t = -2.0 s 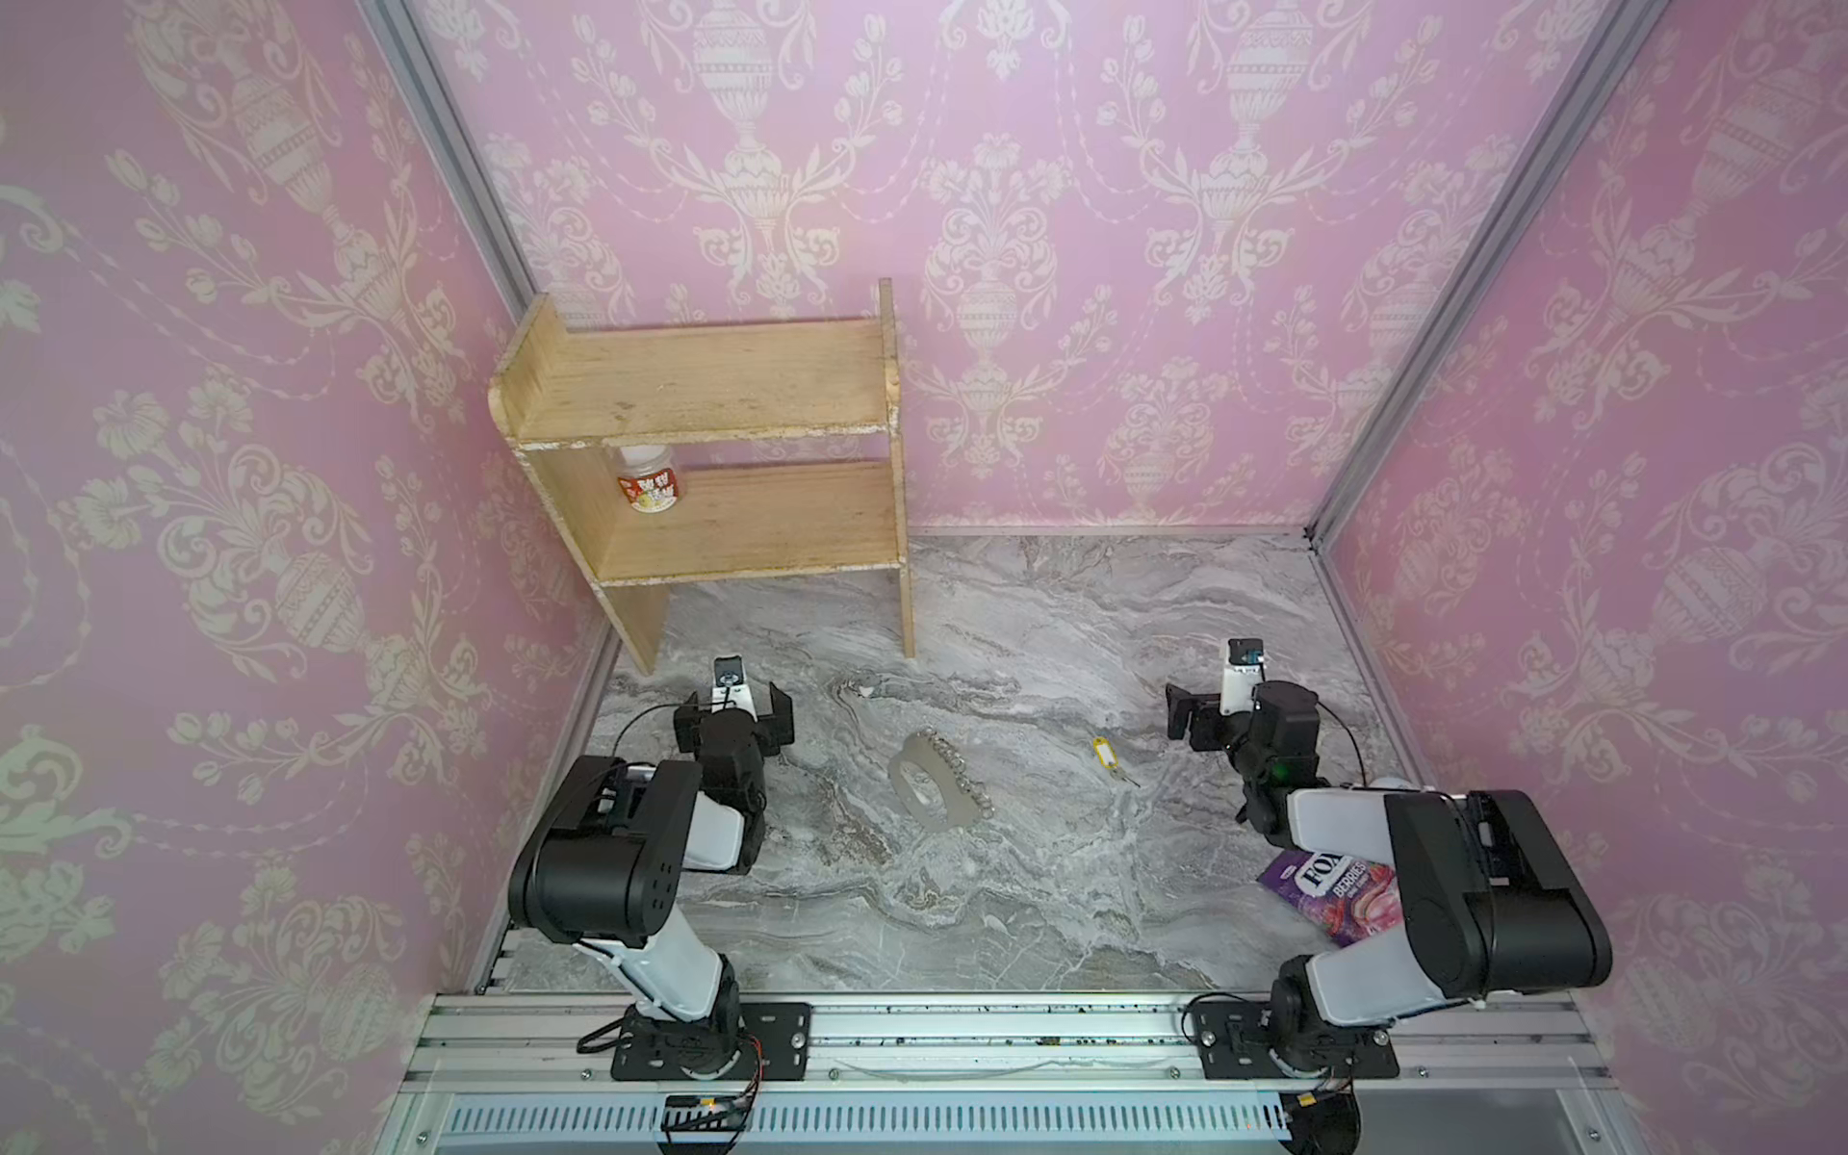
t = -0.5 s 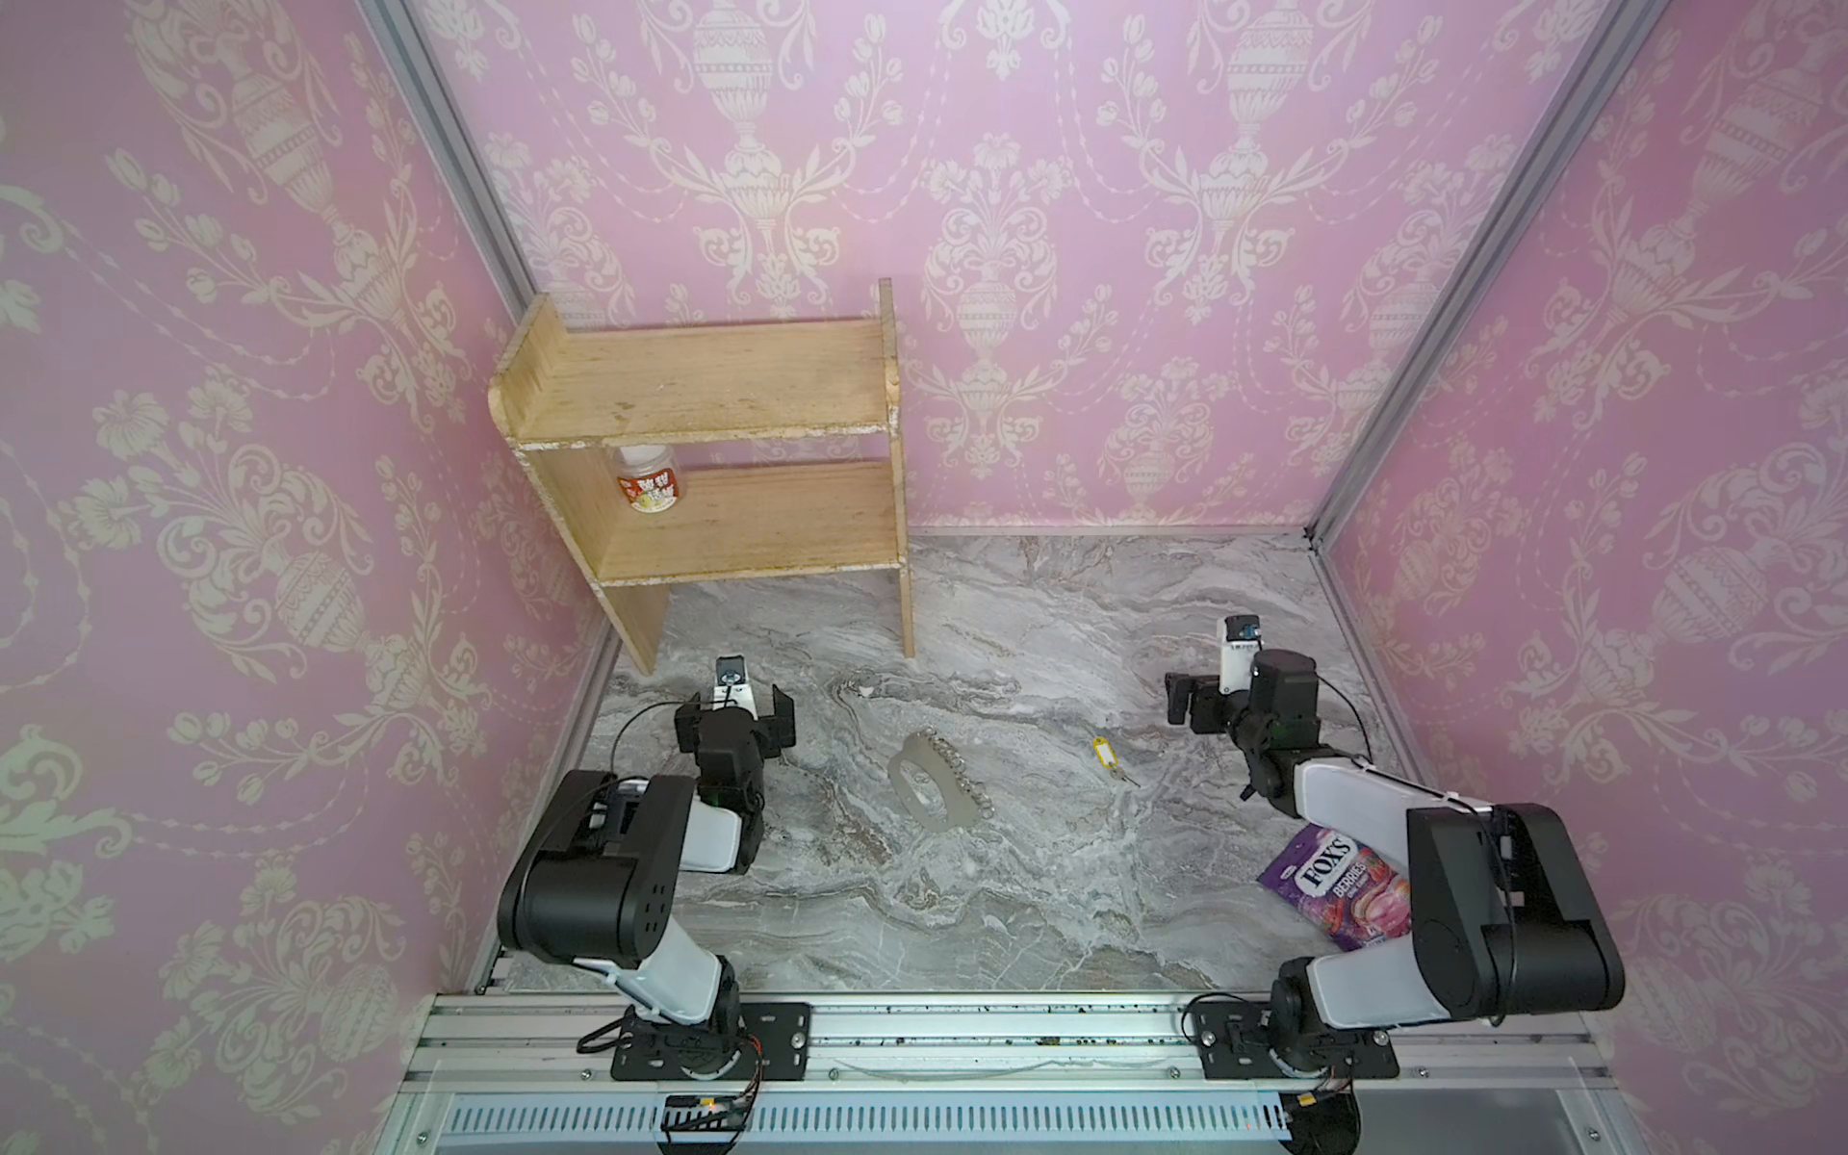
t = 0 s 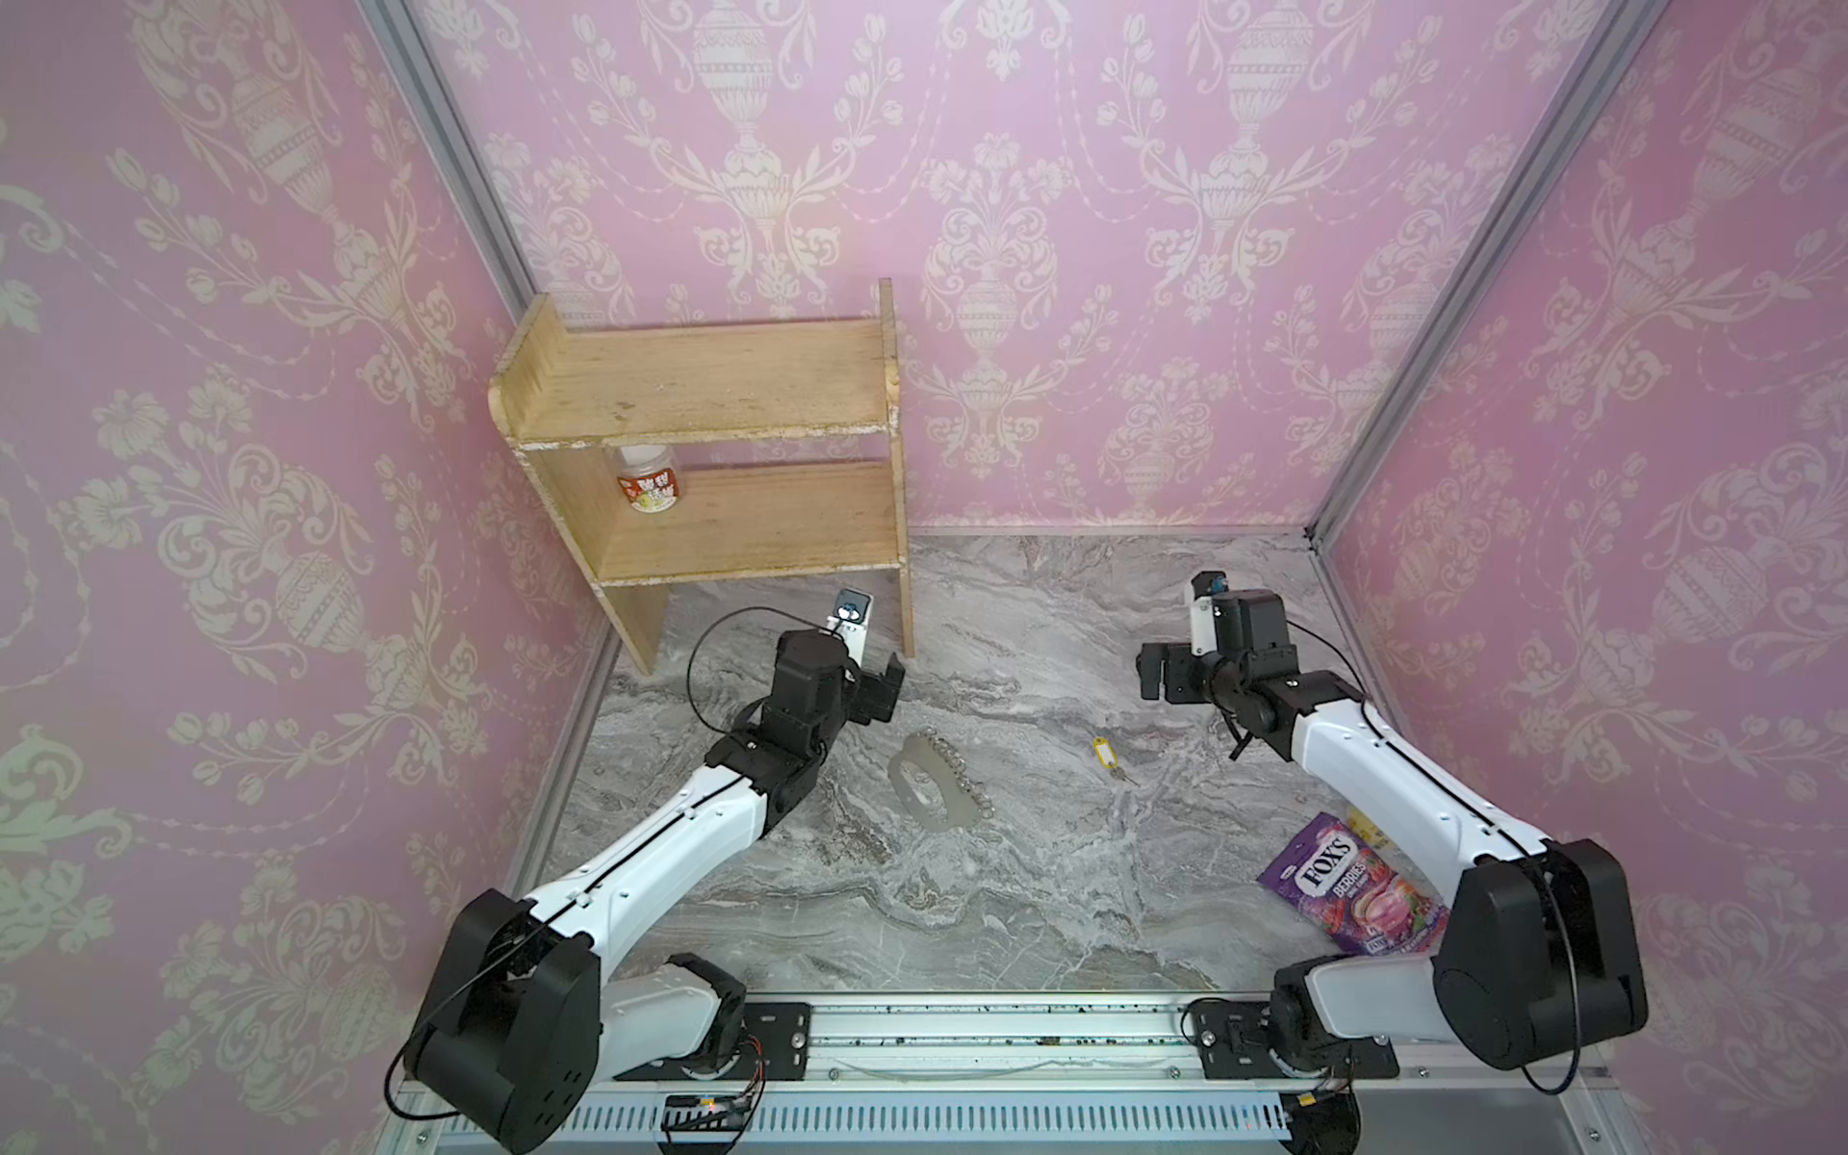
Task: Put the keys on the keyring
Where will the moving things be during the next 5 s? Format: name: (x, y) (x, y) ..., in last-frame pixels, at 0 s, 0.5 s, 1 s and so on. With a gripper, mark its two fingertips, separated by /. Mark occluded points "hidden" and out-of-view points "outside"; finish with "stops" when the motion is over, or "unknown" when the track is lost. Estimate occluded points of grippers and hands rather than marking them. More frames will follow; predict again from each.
robot's left gripper: (821, 636)/(894, 660) (932, 754)/(988, 785) (964, 805)/(1007, 817) (978, 804)/(1001, 811) (984, 798)/(1008, 802) (985, 803)/(1006, 806) (982, 802)/(1005, 804) (979, 808)/(999, 809) (975, 814)/(993, 815) stops
robot's right gripper: (1140, 661)/(1209, 660) (1139, 705)/(1210, 707) stops

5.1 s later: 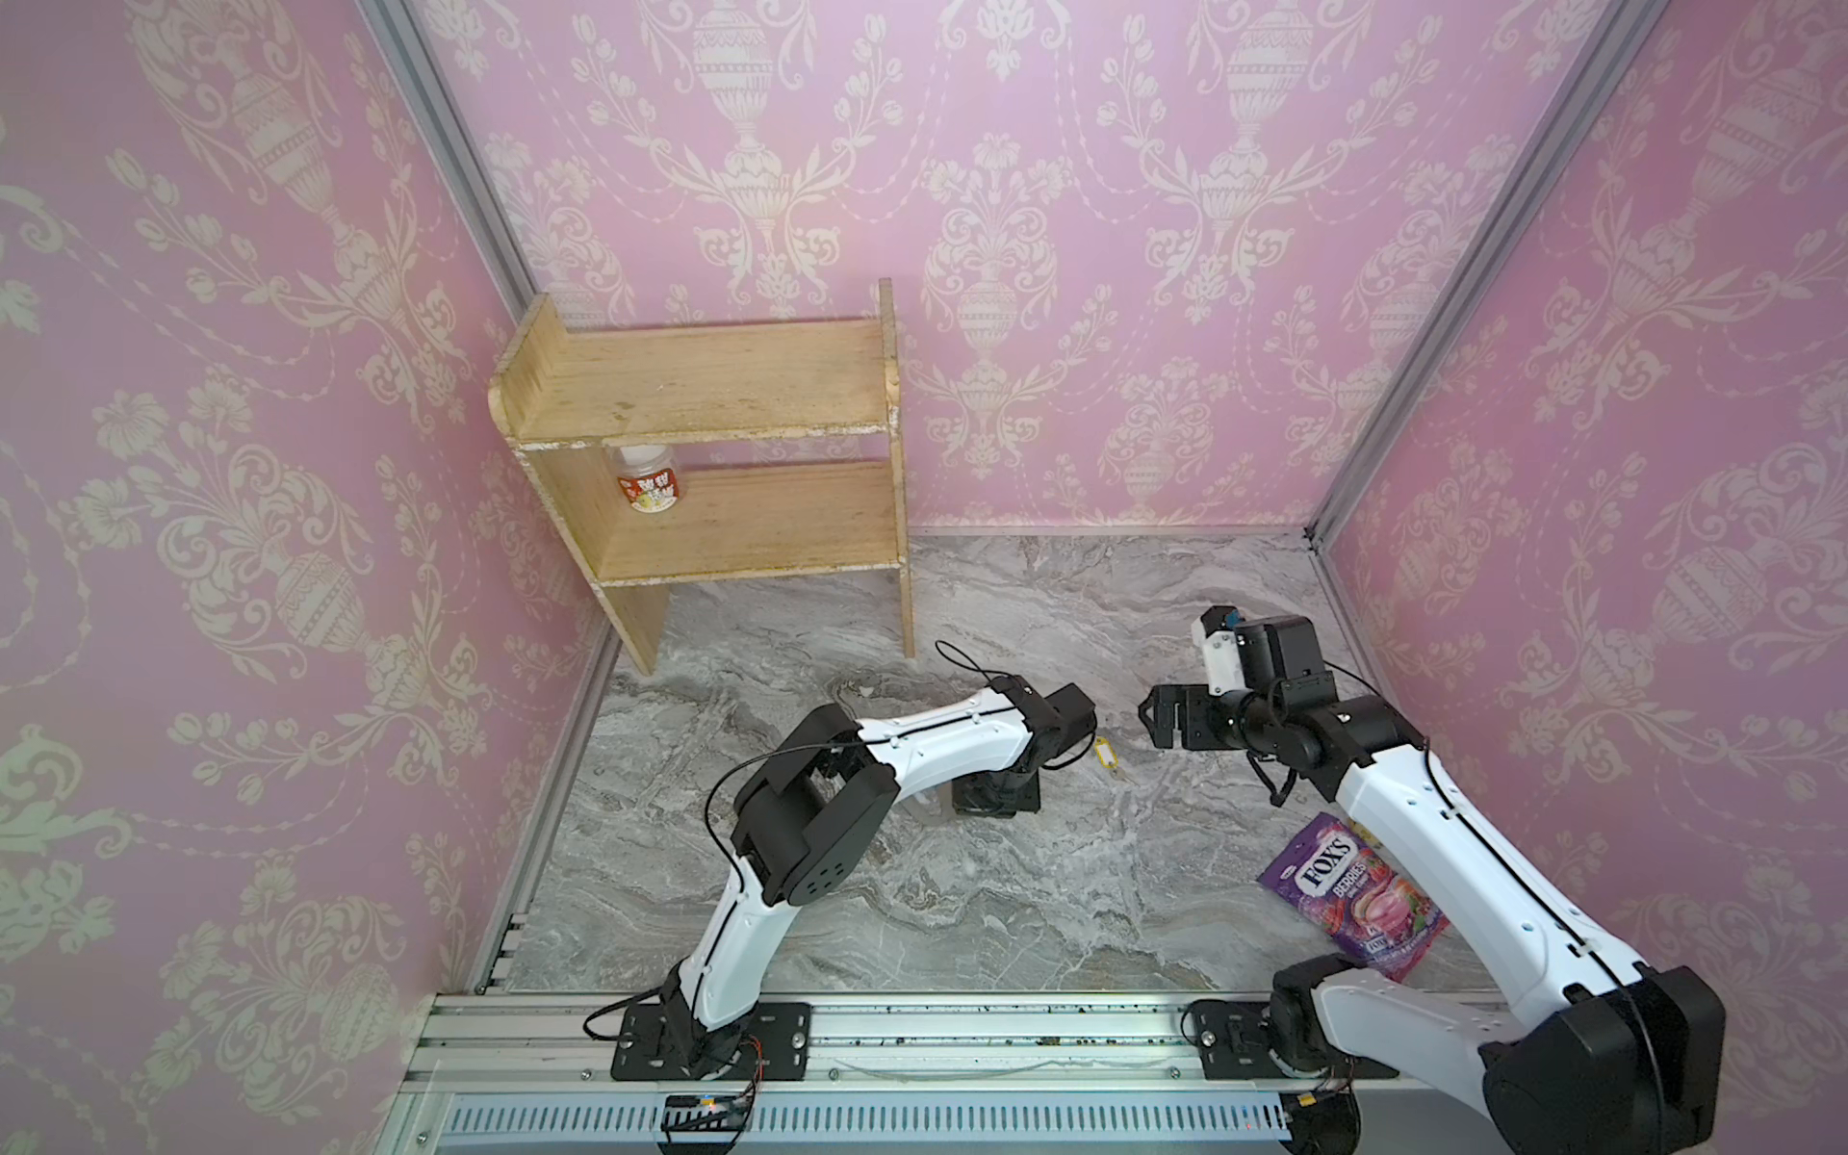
grey metal keyring plate: (935, 780) (935, 780) (935, 780) (935, 780) (935, 780) (935, 780) (935, 780) (941, 775) (949, 769) (1016, 757) (1002, 753)
robot's left gripper: (977, 807)/(982, 807) (974, 805)/(987, 805) (975, 795)/(988, 795) (975, 796)/(987, 797) (977, 797)/(986, 797) (975, 800)/(985, 801) (974, 802)/(984, 802) (975, 799)/(981, 800) (983, 782)/(985, 782) (993, 704)/(995, 704) (988, 695)/(990, 695)
robot's right gripper: (1143, 710)/(1213, 709) (1143, 710)/(1212, 709) (1143, 711)/(1212, 709) (1143, 711)/(1212, 709) (1143, 709)/(1214, 708) (1143, 709)/(1214, 708) (1144, 708)/(1215, 707) (1145, 708)/(1215, 707) (1142, 709)/(1212, 707) (1123, 719)/(1186, 711) (1078, 736)/(1131, 710)

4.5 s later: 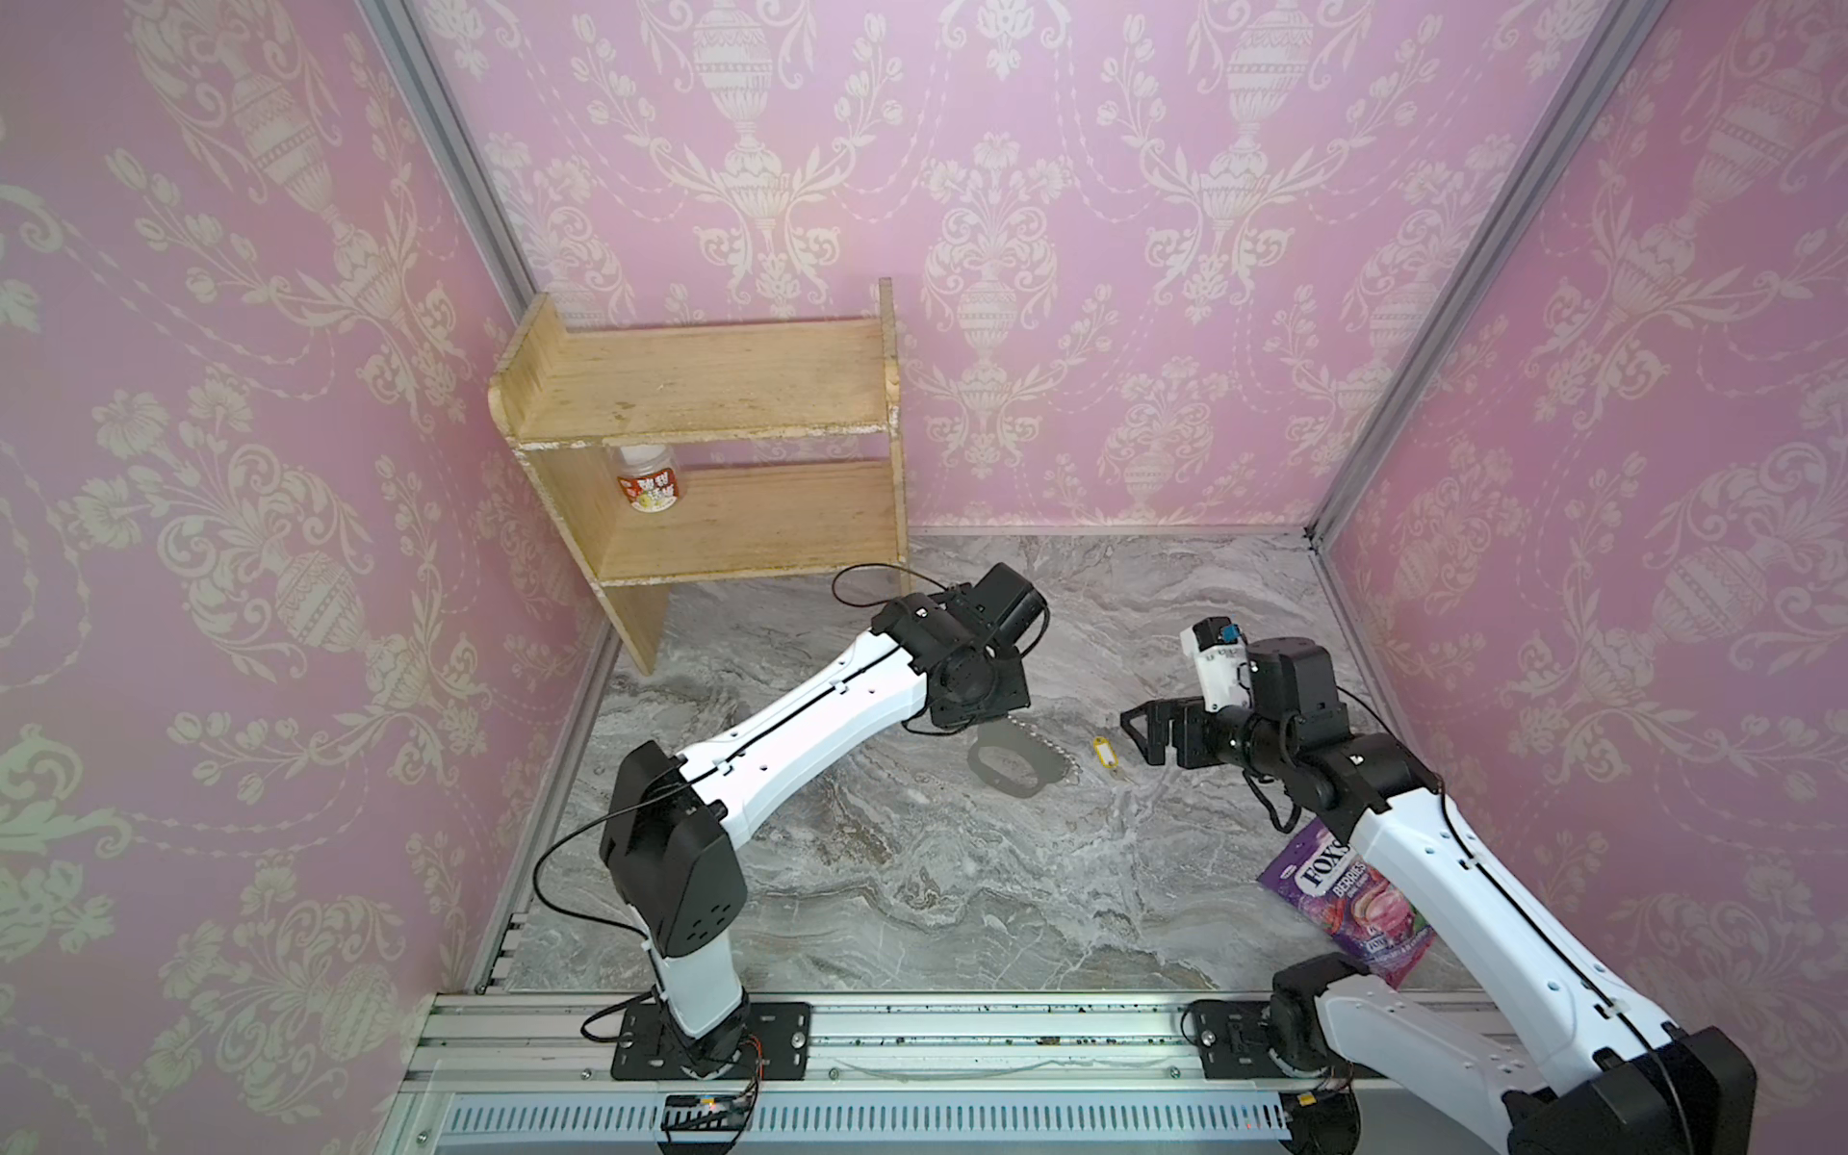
grey metal keyring plate: (1016, 757) (1002, 753) (988, 750) (983, 752) (992, 759) (997, 749) (999, 717) stops
robot's right gripper: (1123, 719)/(1186, 711) (1078, 736)/(1131, 710) (1034, 755)/(1073, 708) (993, 745)/(1019, 706) (979, 720)/(992, 700) (983, 720)/(990, 709) (986, 721)/(988, 718) (994, 727)/(995, 725) (999, 730)/(1000, 728) (1001, 731)/(1002, 729) (1013, 716)/(1014, 714)

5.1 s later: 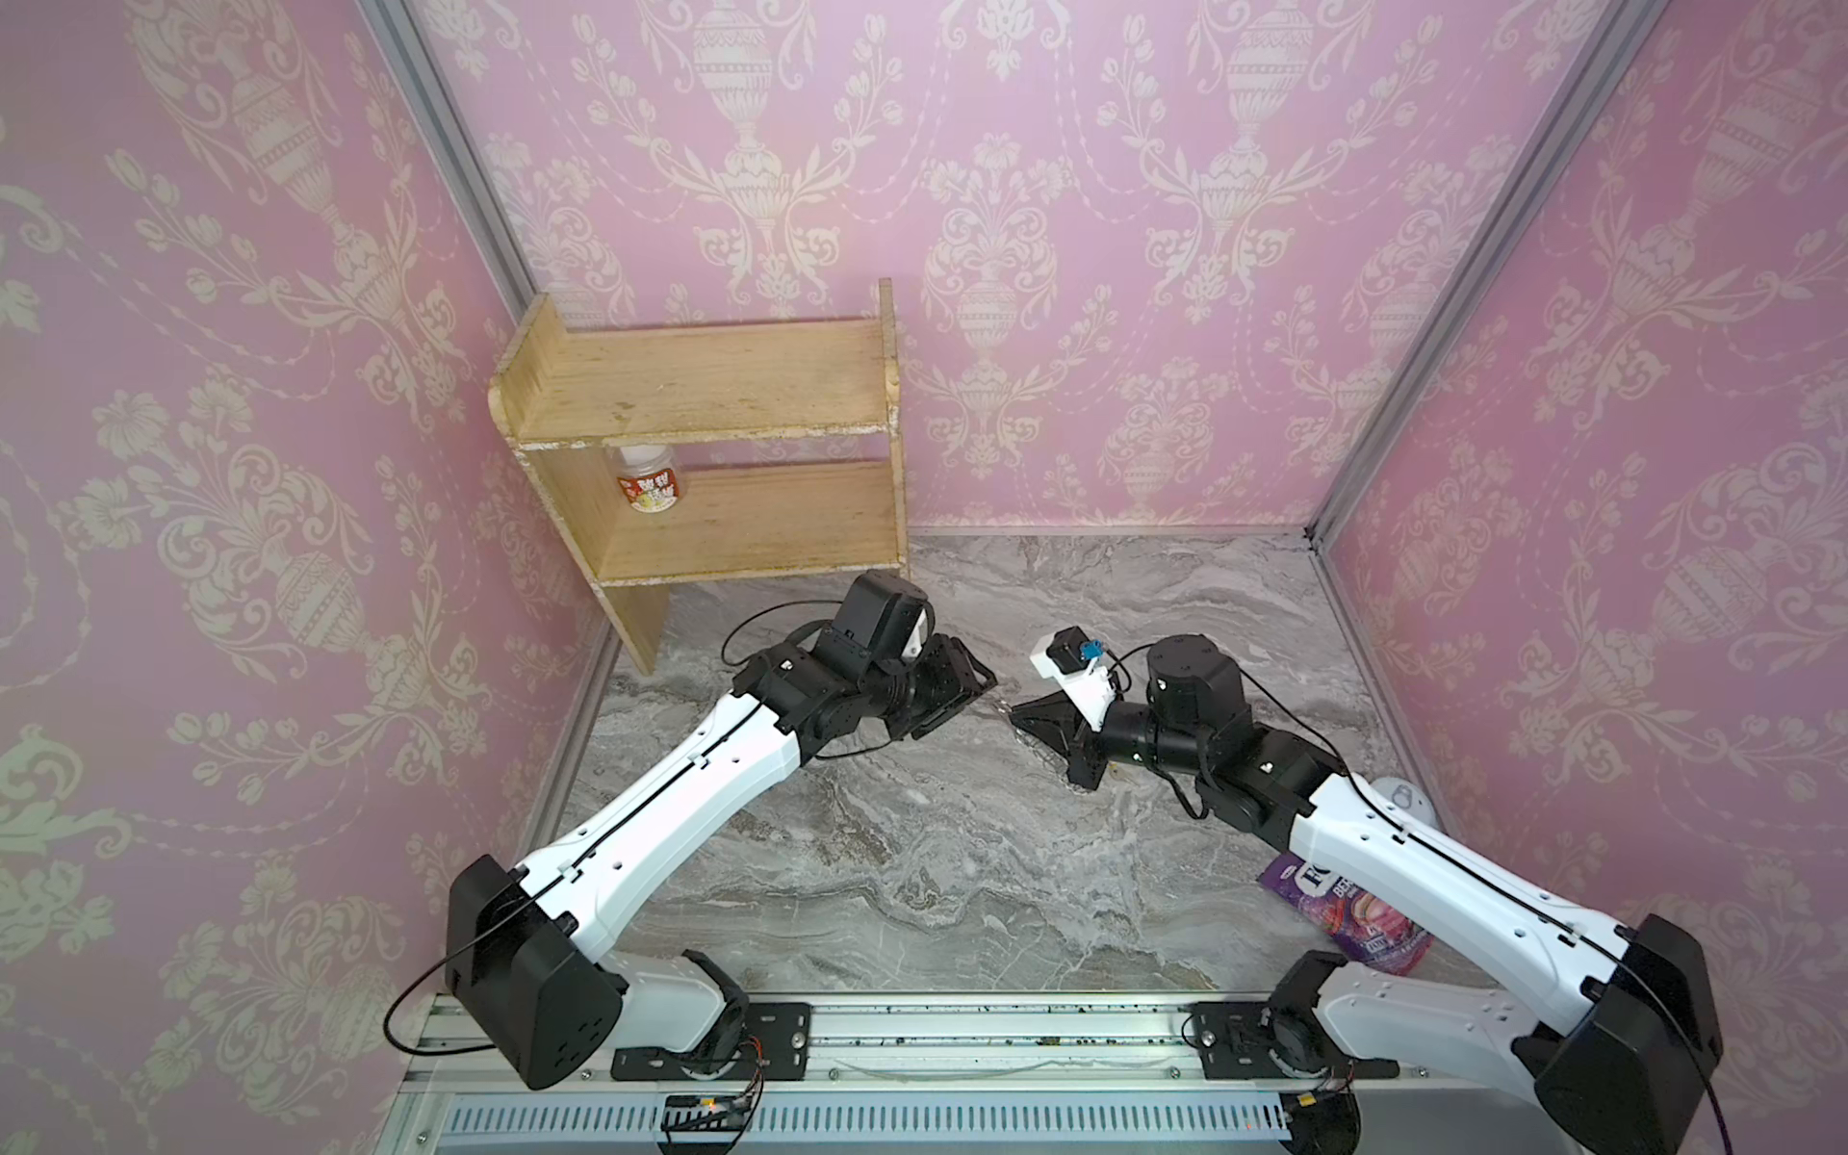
grey metal keyring plate: (1008, 705) (1013, 700) (1018, 696) (1022, 693) (1022, 693) (1018, 702) (1005, 718) (962, 751) (924, 764) (898, 771) (918, 757)
robot's left gripper: (963, 703)/(994, 680) (986, 686)/(1009, 665) (991, 702)/(1009, 681) (1002, 687)/(1010, 675) (1004, 682)/(1007, 679) (1004, 682)/(1004, 681) (985, 687)/(985, 686) (957, 701)/(957, 700) (936, 720)/(937, 719) (913, 732)/(913, 731) (918, 724)/(919, 724)
robot's right gripper: (1012, 716)/(1013, 714) (1011, 716)/(1012, 714) (1014, 703)/(1015, 702) (1016, 698)/(1017, 696) (1019, 696)/(1020, 695) (1017, 702)/(1025, 690) (1038, 721)/(1072, 680) (1059, 736)/(1097, 706) (1086, 742)/(1128, 726) (1096, 772)/(1135, 761) (1097, 761)/(1131, 743)

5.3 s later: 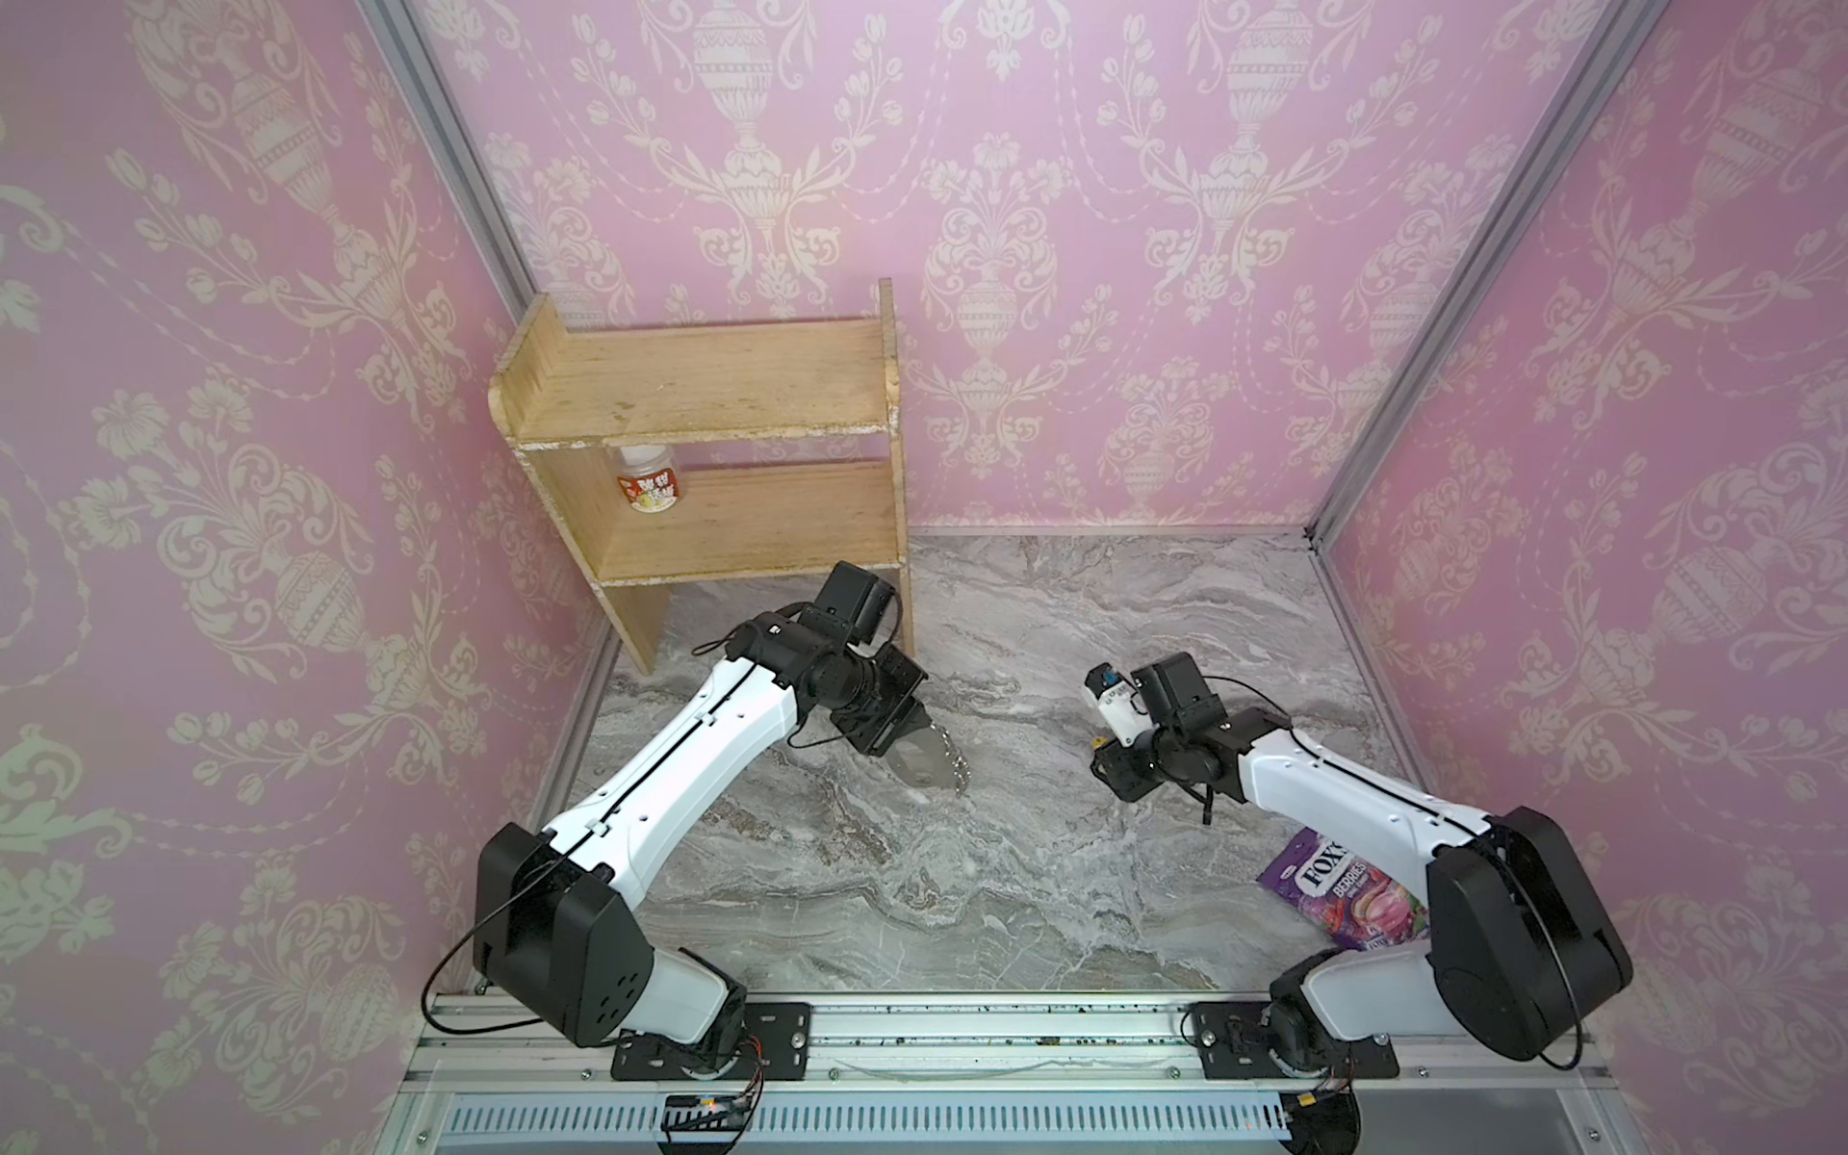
key with yellow tag: (1106, 757) (1106, 757) (1106, 757) hidden hidden hidden (1117, 793) (1103, 793) (1079, 800) (1050, 811) (1032, 806)
robot's right gripper: (1094, 769)/(1117, 755) (1112, 778)/(1127, 768) (1117, 785)/(1130, 776) (1098, 777)/(1126, 759) (1087, 800)/(1116, 786) (1067, 801)/(1099, 786) (1077, 789)/(1136, 779) (1053, 781)/(1109, 778) (1018, 793)/(1070, 791) (995, 810)/(1047, 807) (1003, 802)/(1046, 783)

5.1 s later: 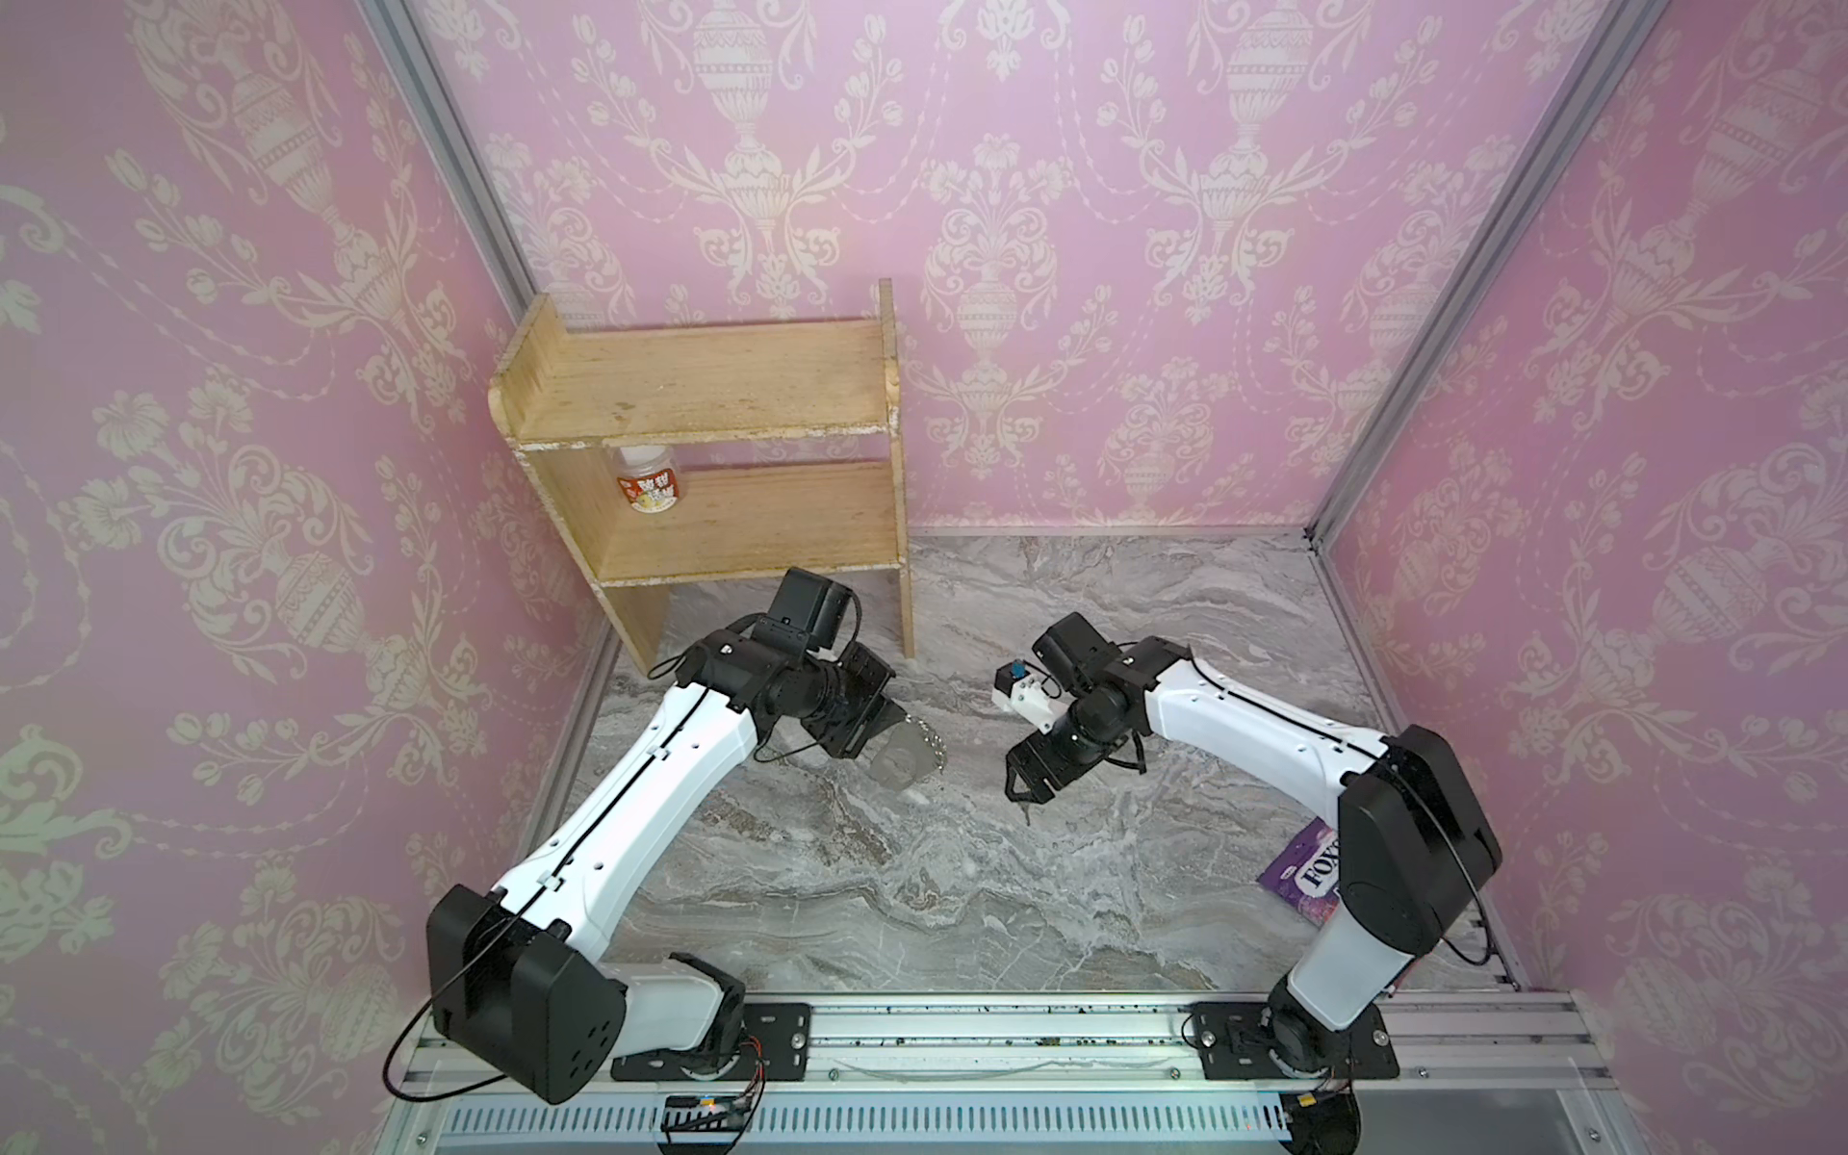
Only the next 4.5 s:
grey metal keyring plate: (907, 754) (892, 759) (878, 757) (881, 757) (884, 757) (882, 757) (876, 760) stops
robot's left gripper: (901, 713)/(902, 713) (883, 718)/(884, 718) (875, 720)/(875, 720) stops

